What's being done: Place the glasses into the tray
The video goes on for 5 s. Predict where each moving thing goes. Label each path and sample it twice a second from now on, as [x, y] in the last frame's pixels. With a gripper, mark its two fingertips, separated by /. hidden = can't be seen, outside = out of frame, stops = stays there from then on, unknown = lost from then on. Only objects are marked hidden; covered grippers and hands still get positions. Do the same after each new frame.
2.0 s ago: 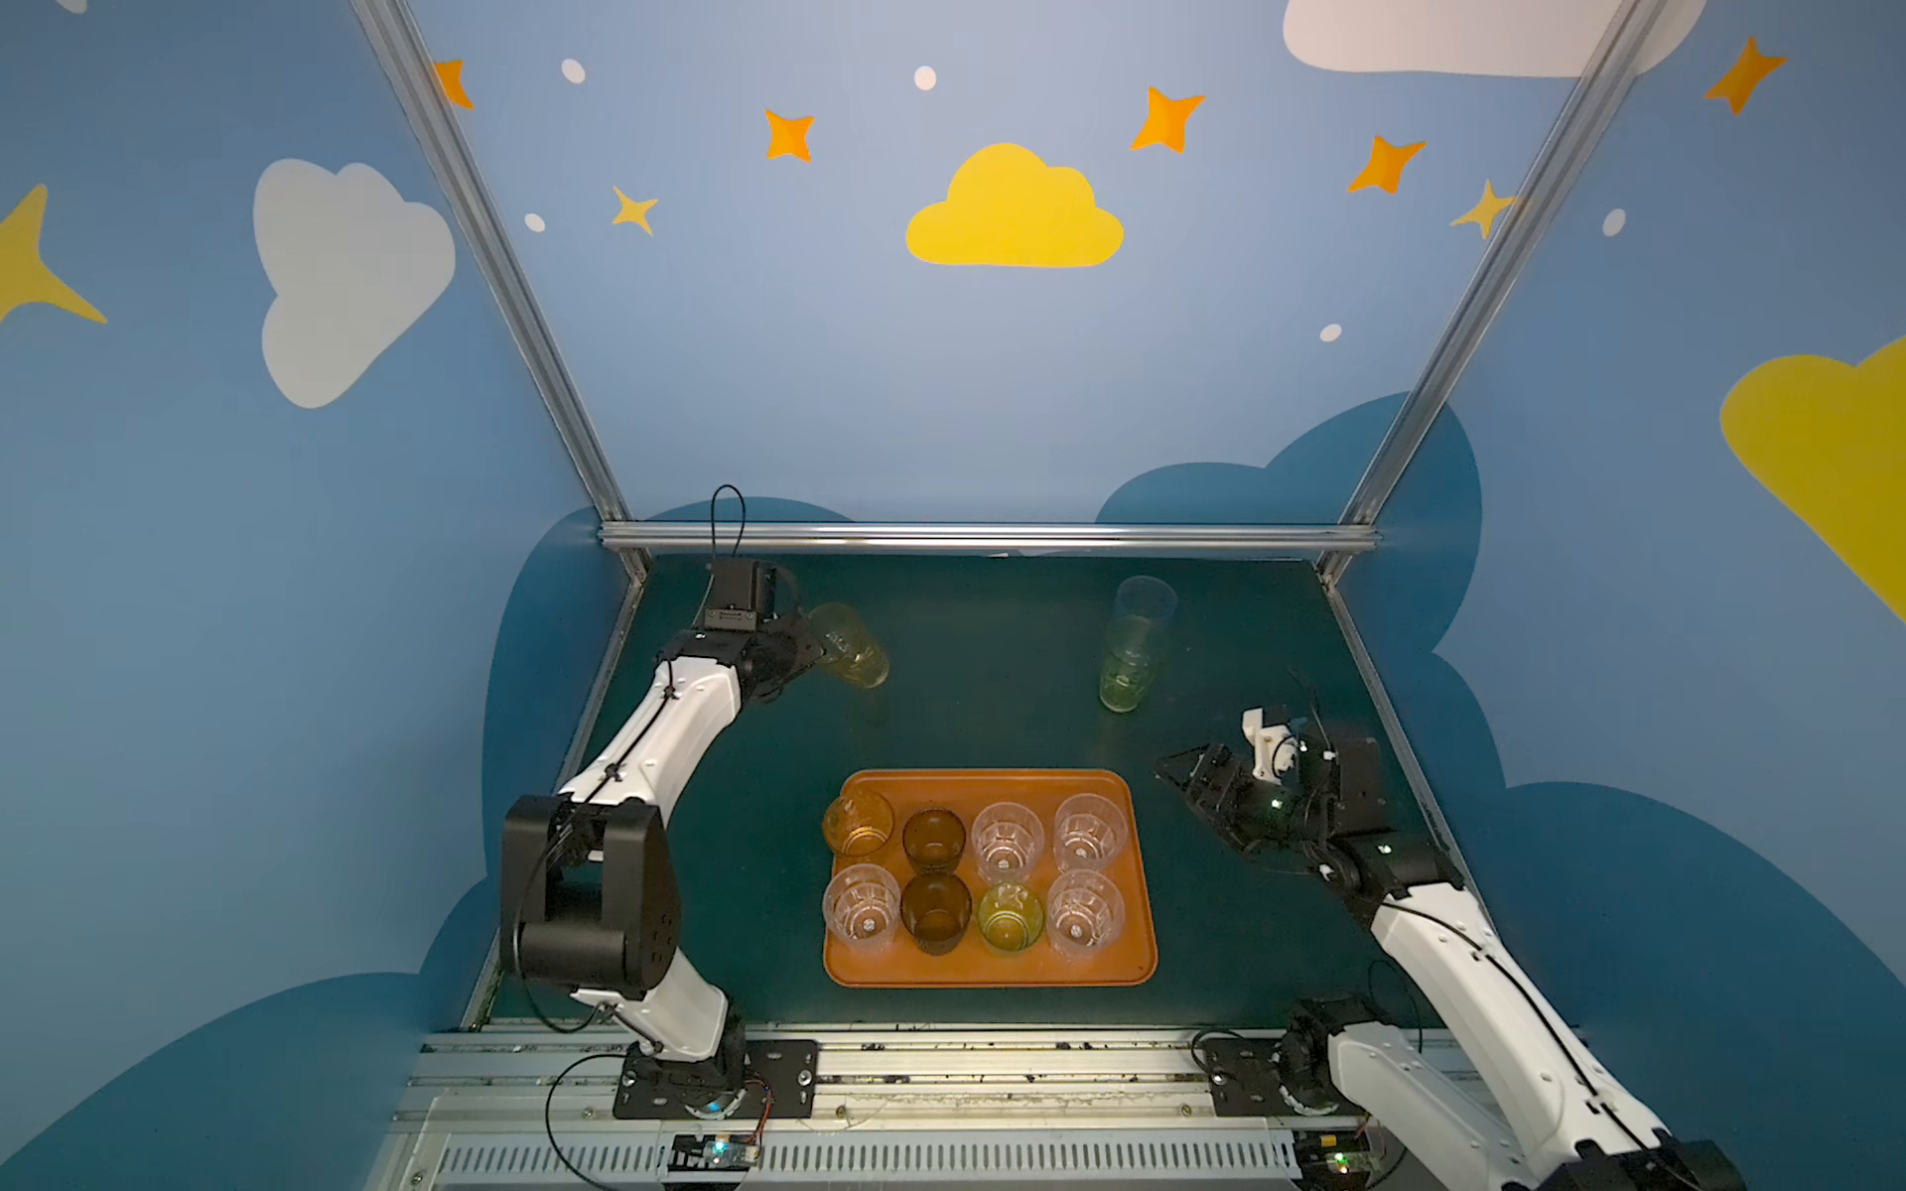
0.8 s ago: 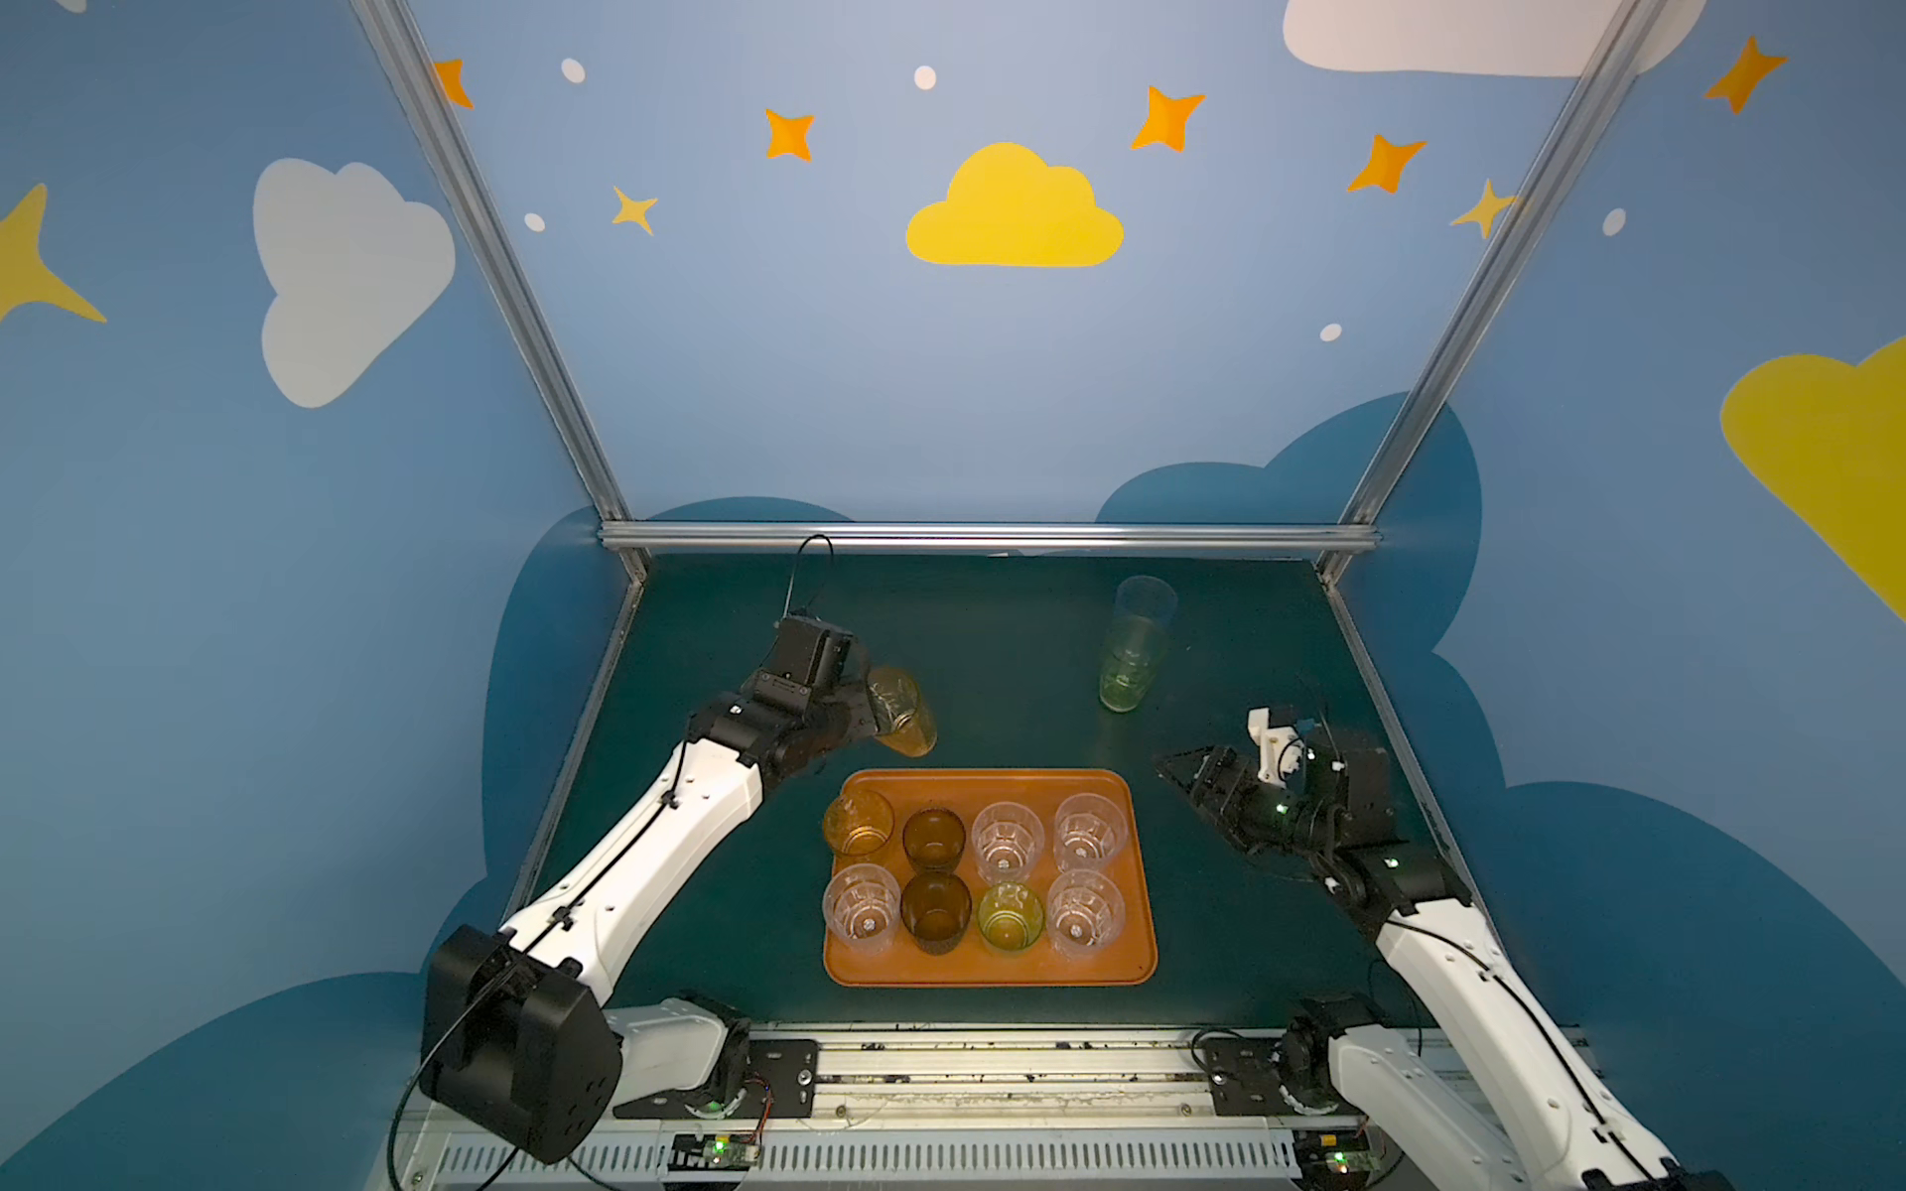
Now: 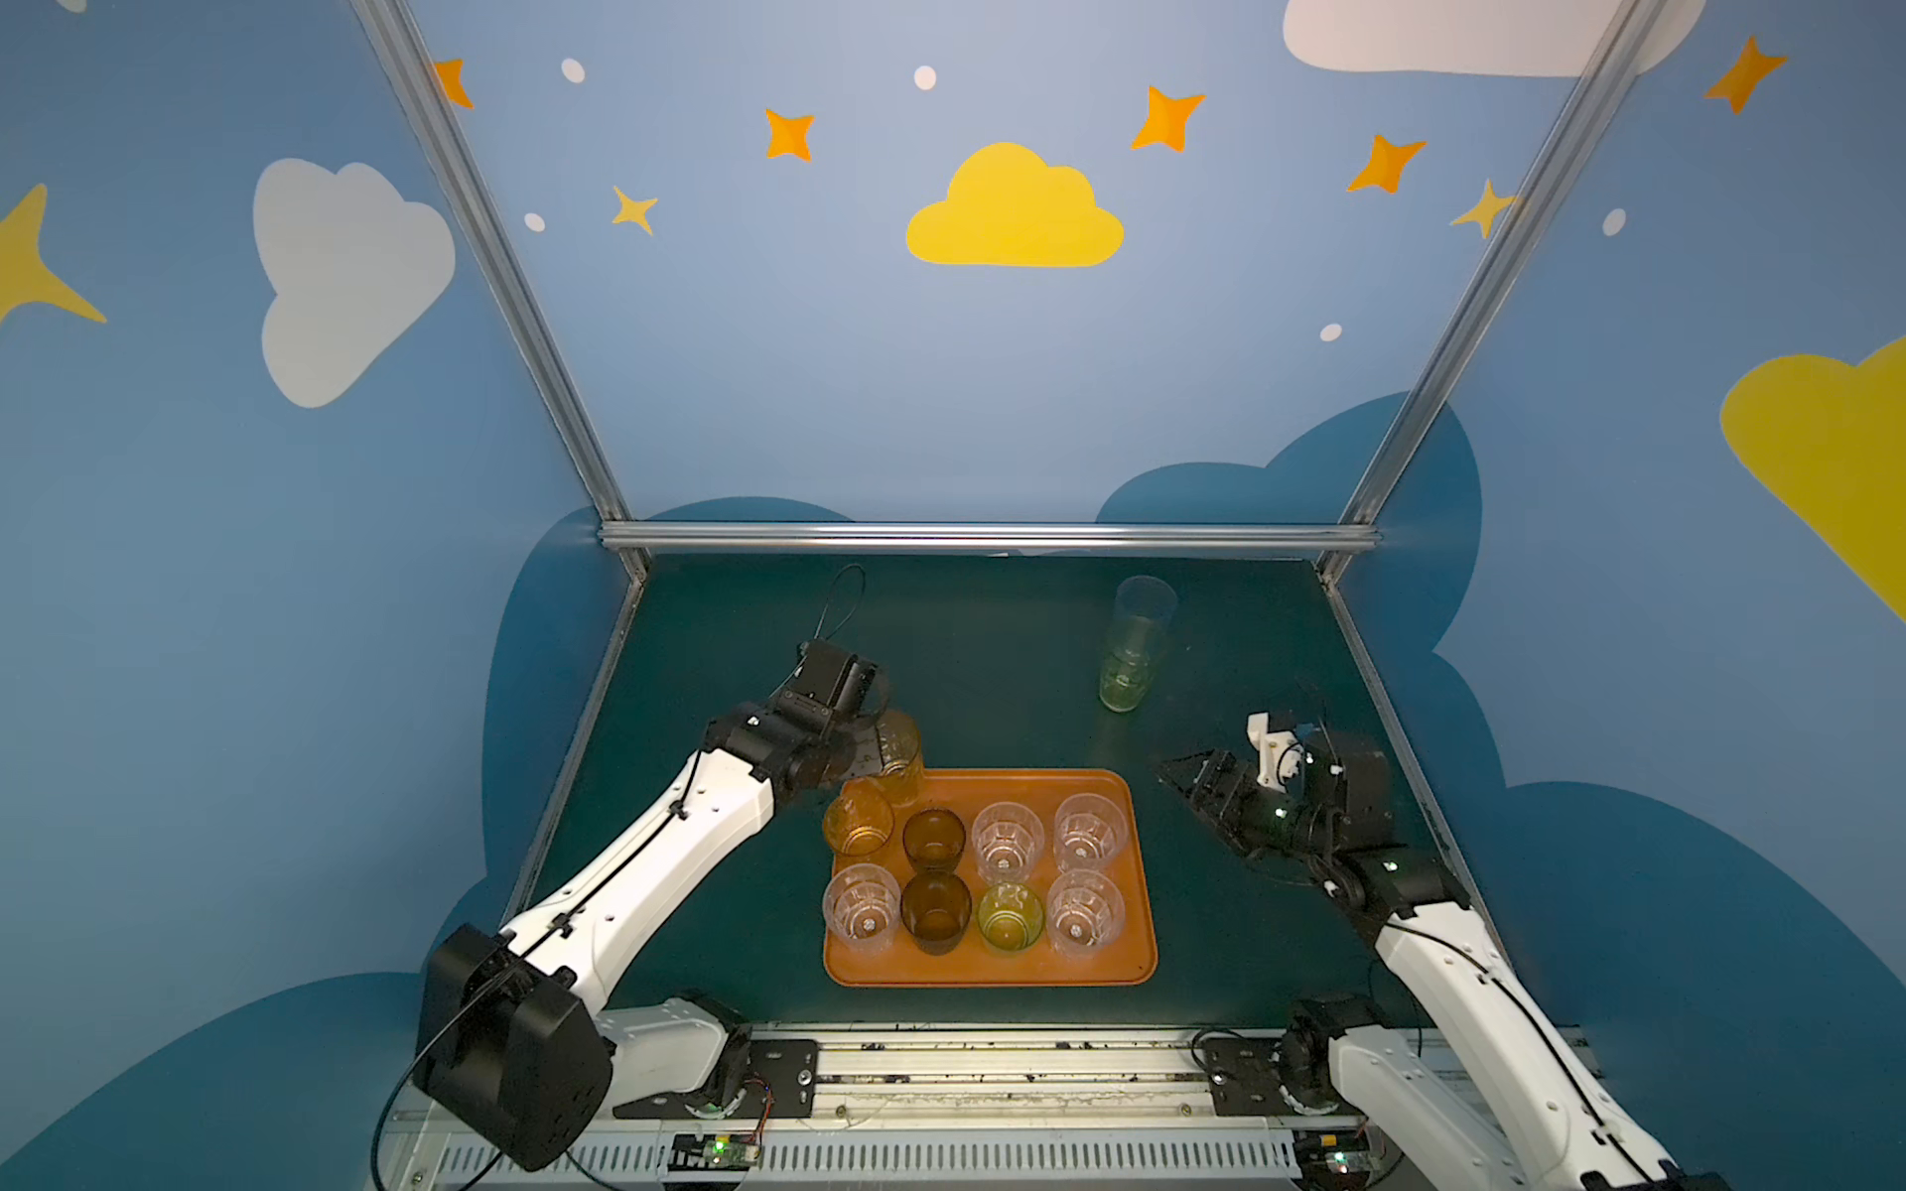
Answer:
robot's left gripper: [853, 743]/[854, 743] [855, 759]/[856, 759] [826, 754]/[899, 747] [838, 729]/[913, 717] [846, 726]/[918, 715] [862, 731]/[930, 727] [873, 730]/[939, 731] [886, 728]/[950, 733] stops
robot's right gripper: [1158, 767]/[1189, 798] [1157, 769]/[1188, 801] [1158, 770]/[1189, 803] [1168, 774]/[1202, 810] [1169, 755]/[1205, 791] [1165, 725]/[1202, 761] [1156, 665]/[1187, 695] [1154, 651]/[1169, 665] [1152, 652]/[1161, 661] [1153, 653]/[1158, 657] [1143, 662]/[1144, 663]

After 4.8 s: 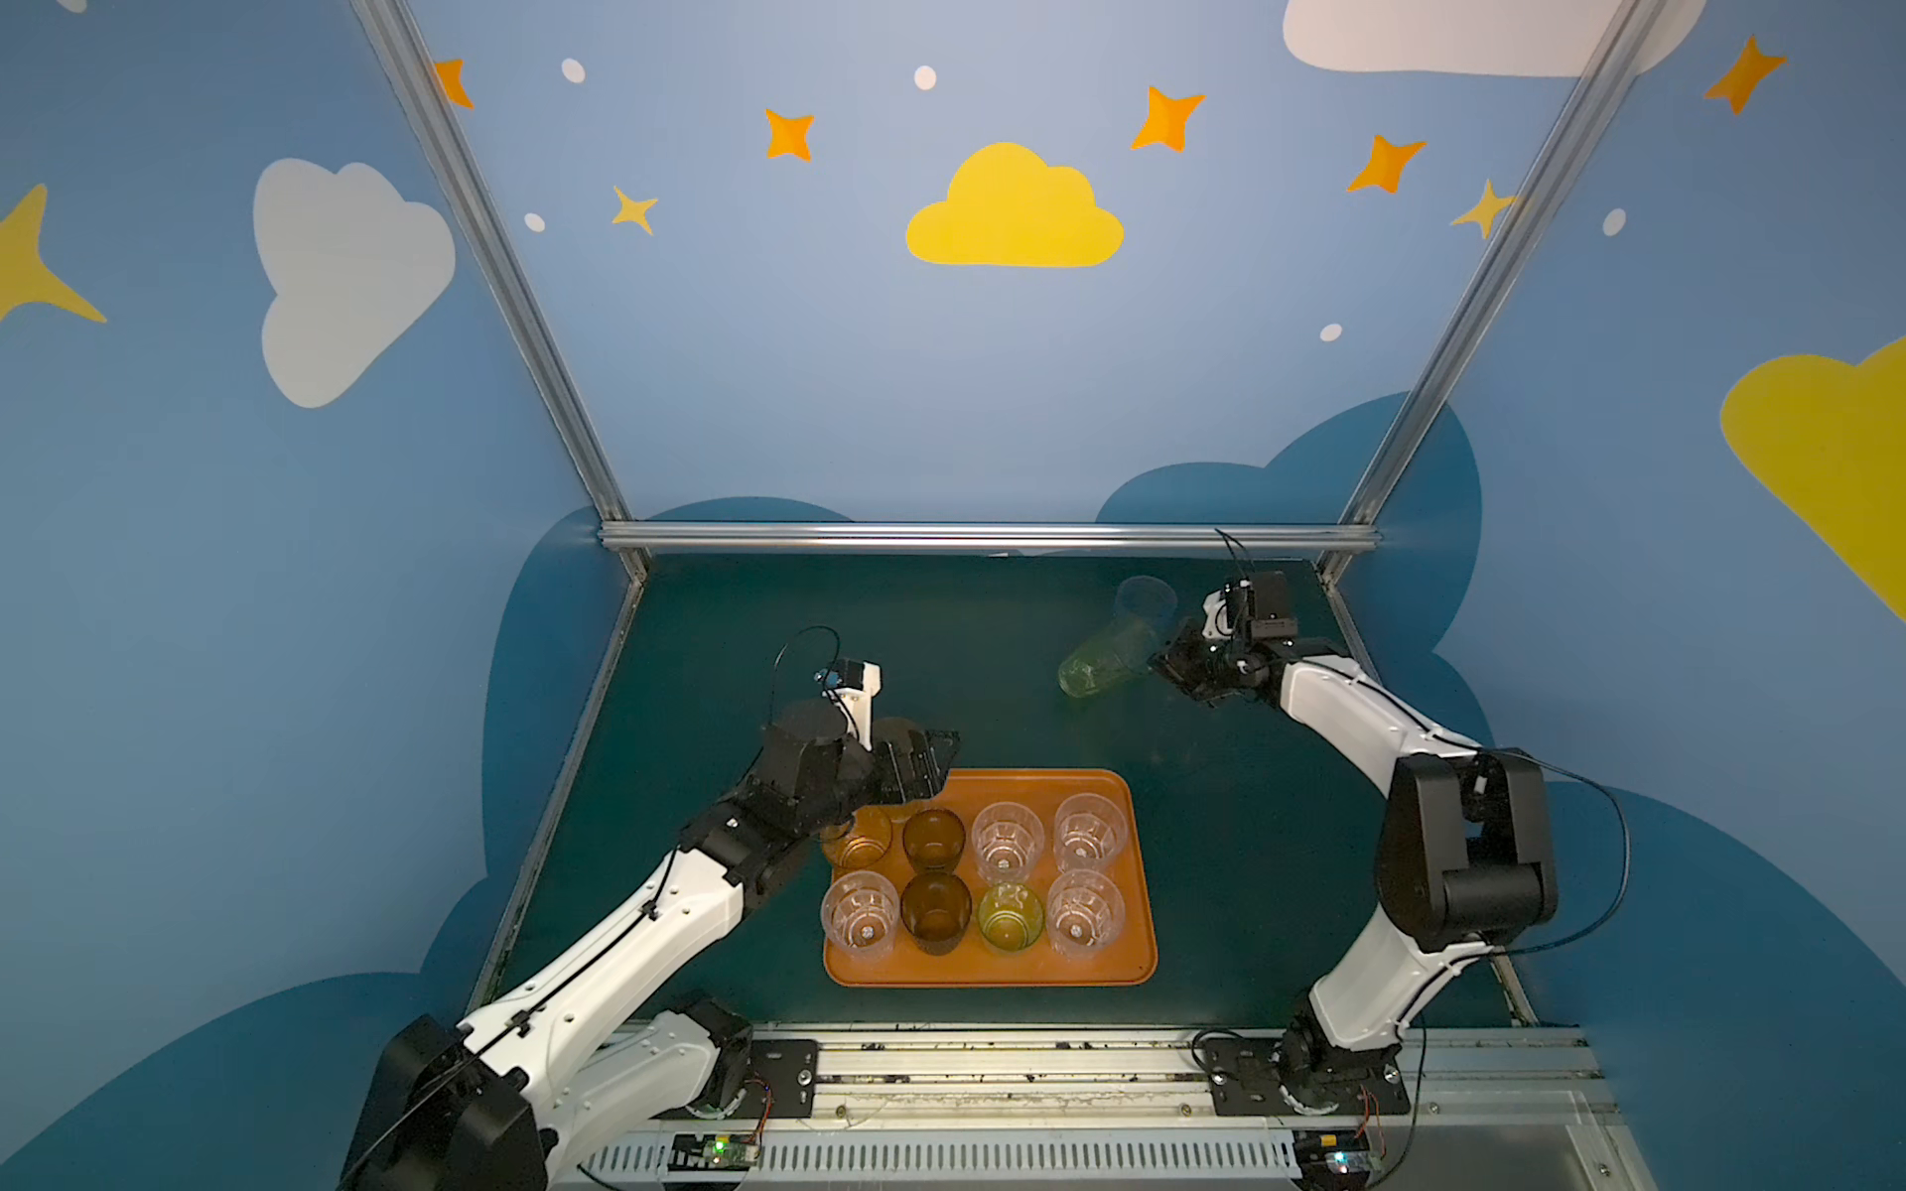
tall green glass: [1108, 658] [1093, 664] [1095, 674] [1098, 688] [1088, 721] [1051, 745] [1025, 749] [1013, 754] [1002, 760] stops
robot's left gripper: [898, 735]/[960, 740] [898, 735]/[959, 739] [898, 734]/[958, 736] [916, 726]/[976, 728] [938, 748]/[1003, 753] [942, 742]/[1011, 746] [929, 731]/[1000, 733] [920, 738]/[991, 738] [909, 739]/[980, 737] stops
robot's right gripper: [1148, 659]/[1150, 661] [1136, 668]/[1136, 668] [1132, 667]/[1132, 667] [1151, 688]/[1151, 688] [1133, 716]/[1133, 716] [1093, 739]/[1093, 739] [1059, 738]/[1059, 738] [1043, 745]/[1043, 745] [1038, 751]/[1039, 751] stops

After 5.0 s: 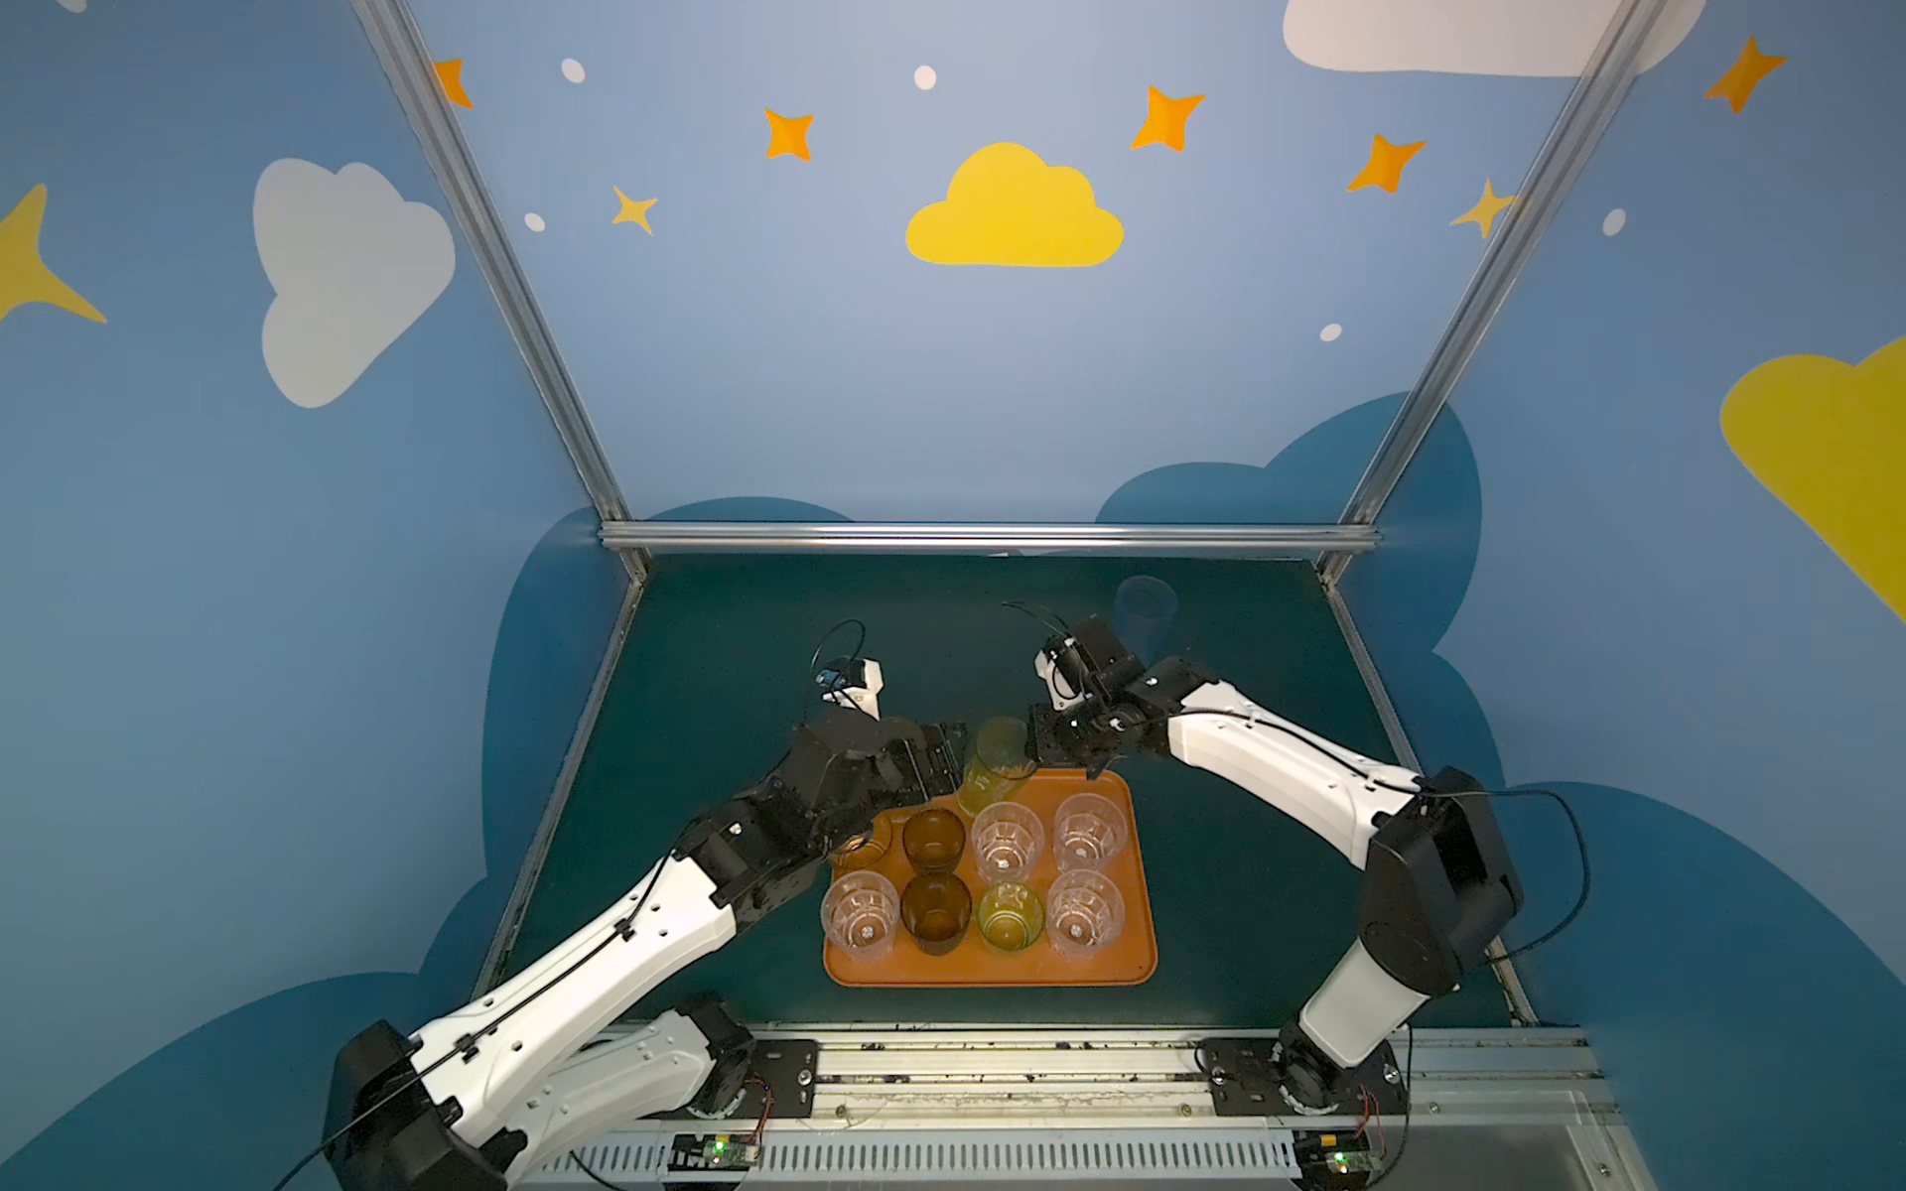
robot's left gripper: [895, 737]/[967, 732] [893, 736]/[965, 731] [880, 739]/[952, 731] [863, 723]/[936, 715] [896, 703]/[966, 707] [940, 696]/[1006, 703] [947, 681]/[1014, 687] stops
robot's right gripper: [1024, 751]/[1035, 751] [1008, 747]/[1029, 747] [997, 740]/[1040, 741] [1052, 688]/[1105, 696] [1155, 652]/[1205, 675] [1168, 639]/[1211, 671] [1168, 599]/[1191, 616] [1167, 594]/[1181, 604] [1170, 601]/[1182, 609] [1169, 610]/[1177, 615] [1174, 617]/[1177, 619]

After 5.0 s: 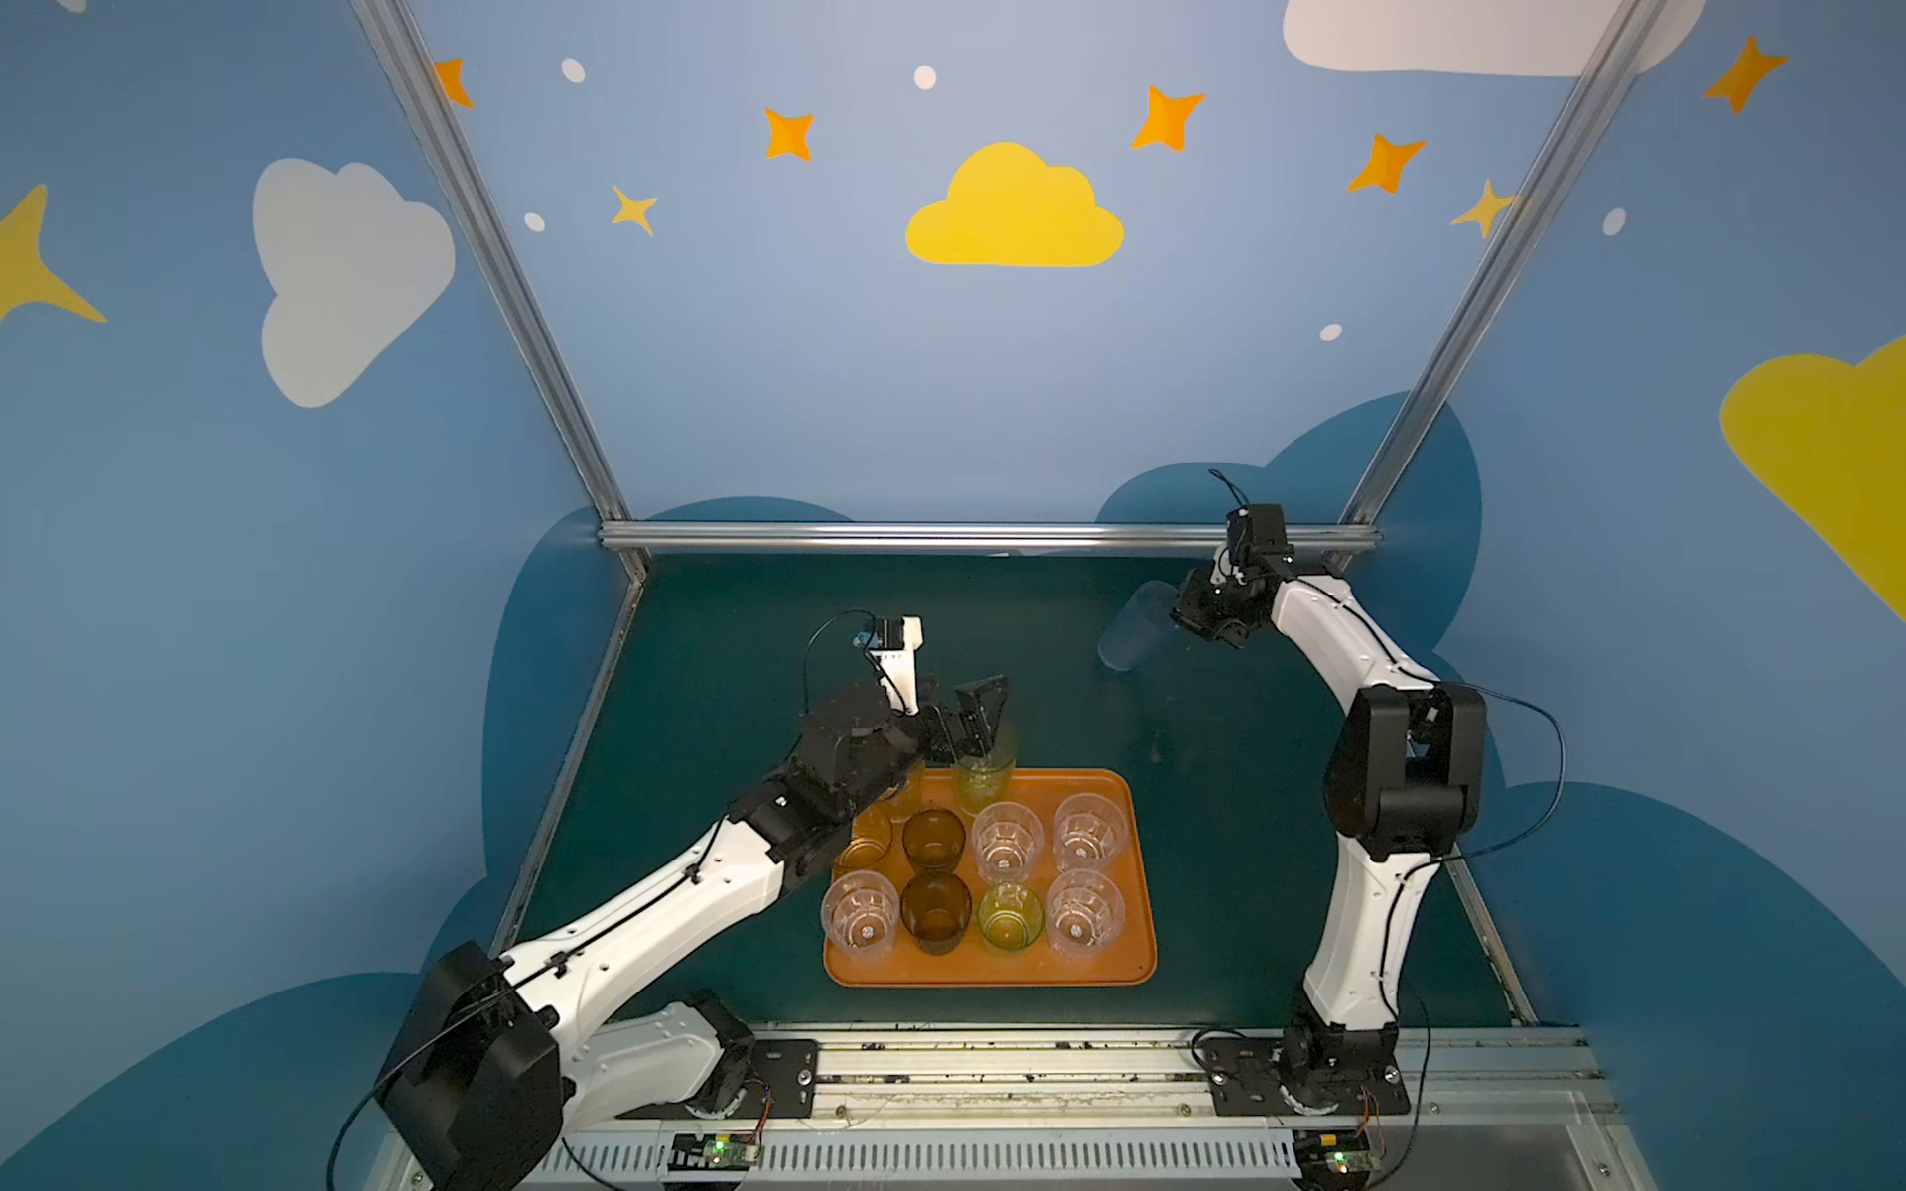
tall frosted bluish glass: [1141, 625] [1147, 628] [1142, 648] [1138, 669] [1126, 697] [1096, 729] [1078, 756] [1073, 766] stops
robot's left gripper: [940, 670]/[1006, 683] [940, 671]/[1006, 683] [946, 679]/[1012, 688] [946, 685]/[1011, 688] [928, 691]/[996, 693] [883, 701]/[955, 702] [874, 706]/[948, 706] [873, 706]/[947, 705] [868, 708]/[942, 706] stops
robot's right gripper: [1174, 617]/[1177, 619] [1183, 623]/[1184, 624] [1192, 632]/[1192, 633] [1196, 647]/[1196, 647] [1170, 691]/[1171, 691] [1136, 723]/[1137, 723] [1116, 744]/[1117, 744] [1106, 749]/[1107, 749] [1100, 753]/[1101, 753] stops

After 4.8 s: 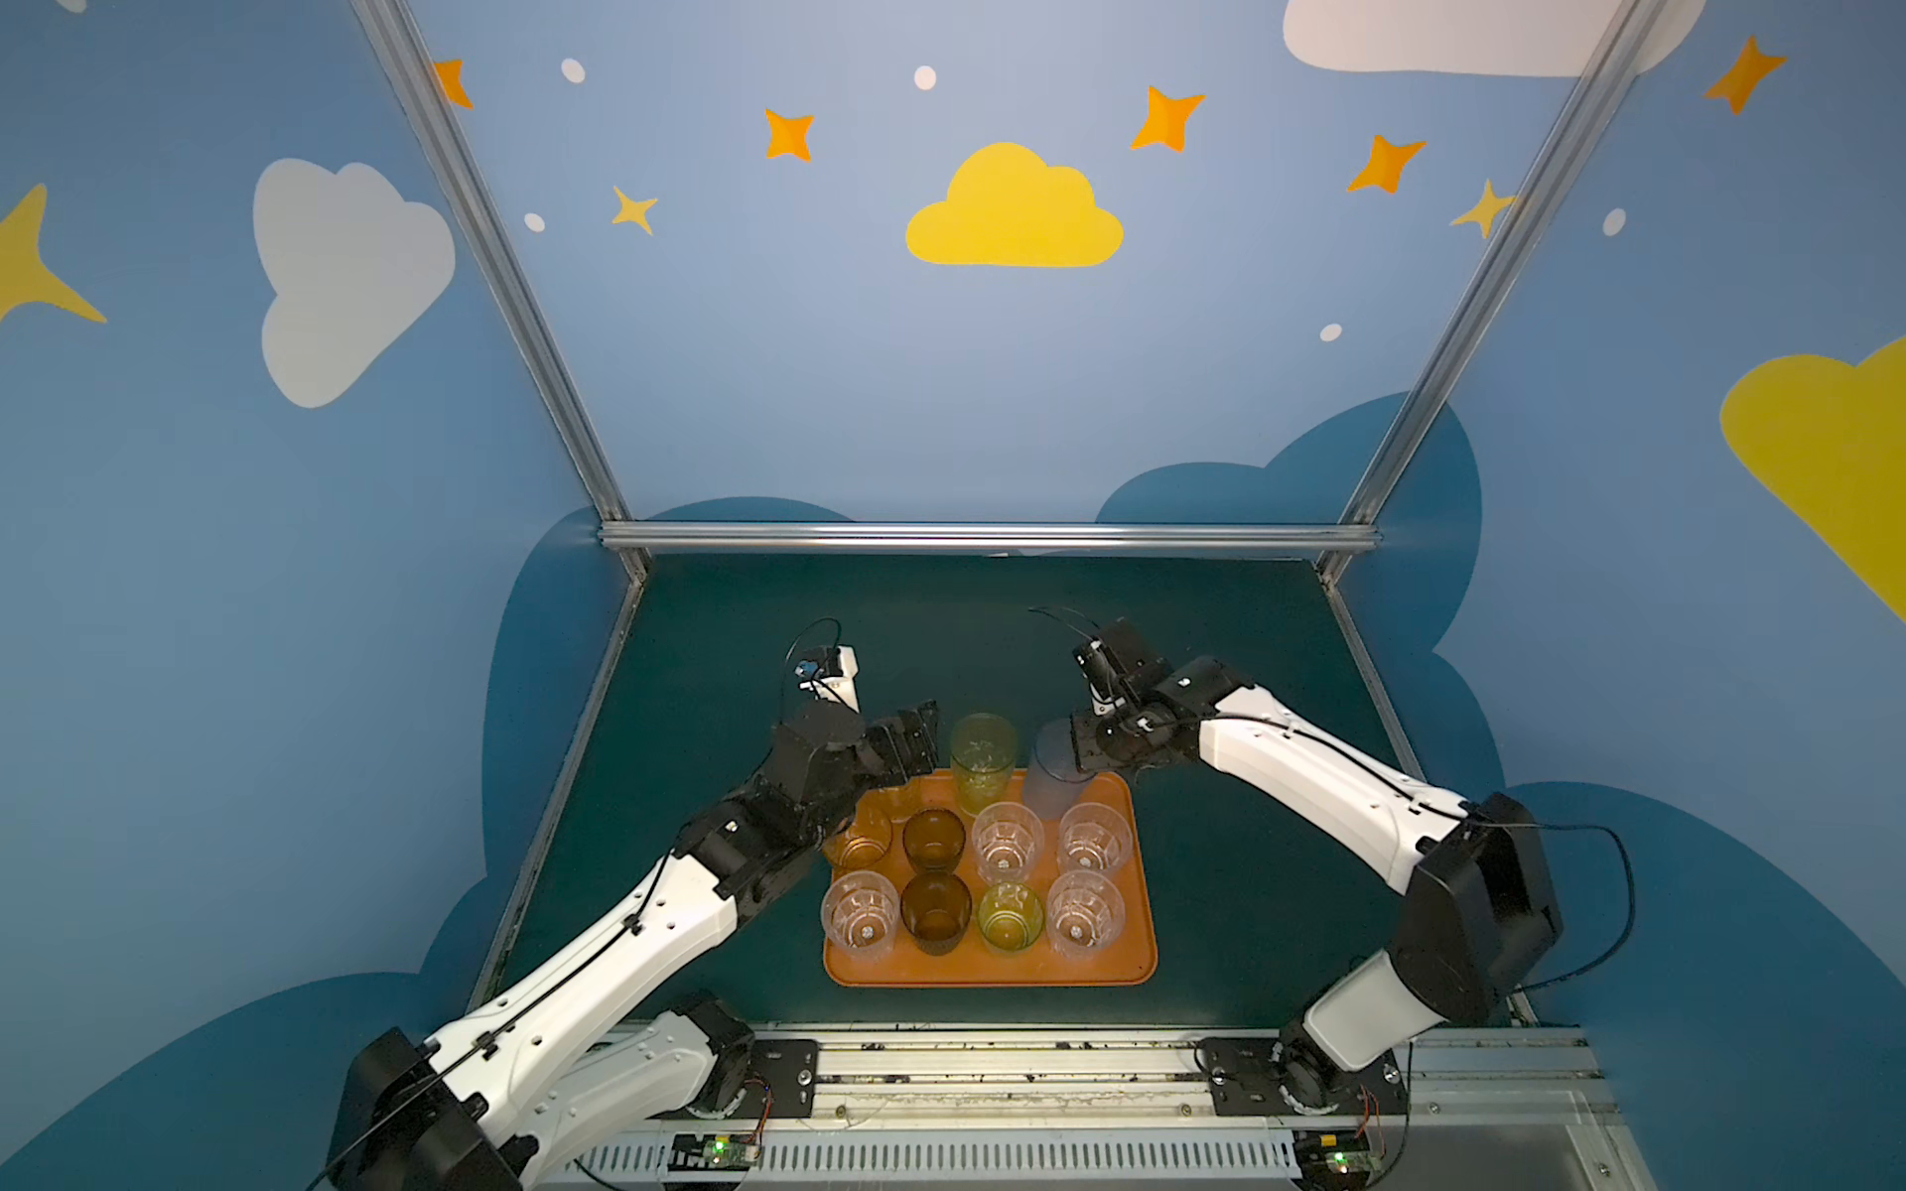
robot's left gripper: [861, 711]/[935, 708] [855, 713]/[928, 708] [850, 714]/[924, 709] [833, 710]/[909, 703] [740, 700]/[822, 681] [654, 746]/[730, 708] [675, 750]/[748, 722] [700, 730]/[772, 714] stops
robot's right gripper: [1090, 749]/[1091, 749] [1084, 750]/[1090, 749] [1069, 755]/[1097, 752] [1064, 727]/[1126, 723] [1138, 660]/[1206, 664] [1249, 677]/[1317, 696] [1250, 727]/[1315, 743] [1237, 714]/[1300, 725] [1216, 723]/[1277, 727] stops

